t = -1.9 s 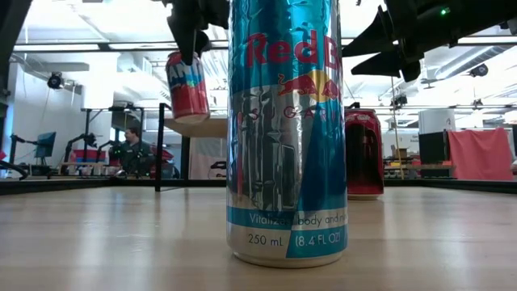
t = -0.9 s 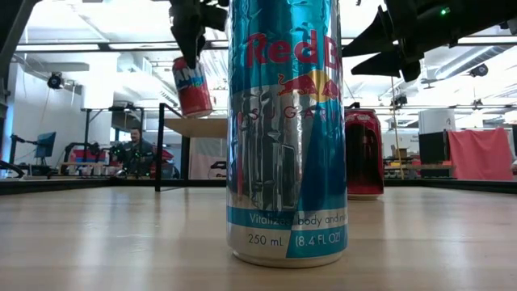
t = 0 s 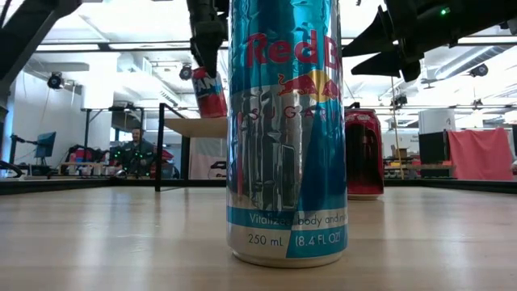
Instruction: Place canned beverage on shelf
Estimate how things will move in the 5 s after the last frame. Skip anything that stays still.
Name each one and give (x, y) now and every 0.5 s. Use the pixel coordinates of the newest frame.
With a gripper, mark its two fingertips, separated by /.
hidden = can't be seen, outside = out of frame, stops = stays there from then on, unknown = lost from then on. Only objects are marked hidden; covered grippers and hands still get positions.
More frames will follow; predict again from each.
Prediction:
robot's left gripper: (210, 81)/(212, 78) (208, 81)/(211, 77) (203, 81)/(207, 77) (201, 82)/(206, 77) (201, 82)/(206, 77) (203, 72)/(209, 68) (206, 71)/(212, 66) (206, 80)/(213, 75) (208, 78)/(213, 75) (210, 78)/(211, 75) (212, 78)/(208, 76)

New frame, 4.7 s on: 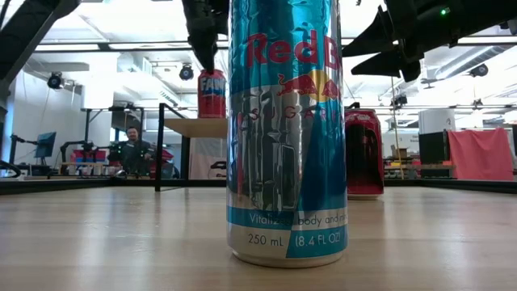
robot's left gripper: (210, 79)/(209, 75) (212, 79)/(208, 75) (213, 79)/(207, 75) (212, 80)/(207, 75) (207, 77)/(207, 71) (201, 67)/(213, 58) (205, 77)/(217, 70) (205, 76)/(217, 68) (203, 71)/(214, 64) (203, 78)/(215, 73) (205, 82)/(215, 78)

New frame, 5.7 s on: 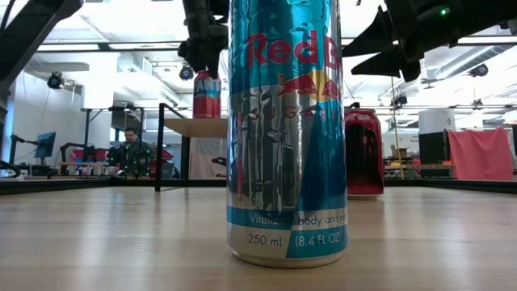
robot's left gripper: (203, 83)/(212, 80) (205, 84)/(213, 82) (210, 87)/(218, 85) (208, 85)/(215, 83) (207, 86)/(214, 85) (206, 87)/(214, 85) (201, 82)/(212, 79) (189, 66)/(202, 62) (95, 67)/(113, 60) outside outside

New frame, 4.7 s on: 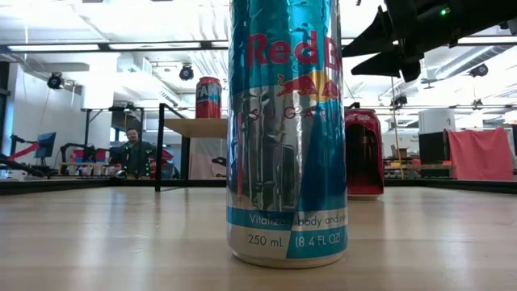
red Fanta can: hidden hidden hidden hidden hidden (50, 40) (97, 44) (156, 49) (193, 65) (200, 77) (200, 79)
robot's left gripper: outside outside outside outside outside outside outside (169, 16)/(186, 10) (182, 52)/(197, 48) (190, 65)/(203, 62) (190, 68)/(202, 64)

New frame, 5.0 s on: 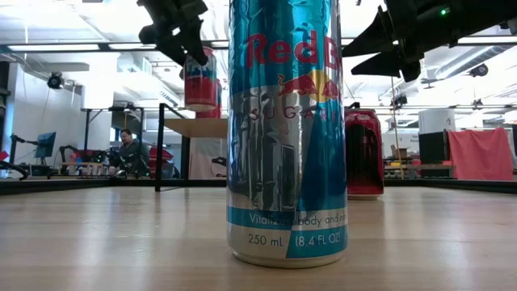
red Fanta can: (200, 79) (201, 81) (201, 83) (202, 85) (203, 86) (201, 88) stops
robot's left gripper: (190, 68)/(202, 64) (186, 67)/(198, 63) (194, 68)/(204, 65) (194, 70)/(205, 68) (194, 76)/(206, 73) (190, 79)/(203, 77) (189, 80)/(202, 77) (188, 79)/(203, 77) (184, 77)/(198, 74) (153, 77)/(167, 62) (166, 57)/(171, 24)

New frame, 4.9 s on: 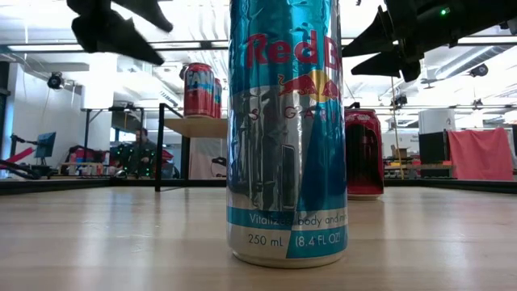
blue and silver Red Bull can: (286, 126) (286, 126) (286, 126) (286, 126) (285, 125) (285, 125) (286, 125) (309, 124) (316, 106) (272, 46) (271, 32)
robot's left gripper: (160, 63)/(168, 34) (204, 23)/outside outside (300, 9)/outside (292, 12)/outside (266, 45)/outside (269, 44)/outside (279, 42)/outside (286, 47)/outside outside (277, 24)/(296, 22)

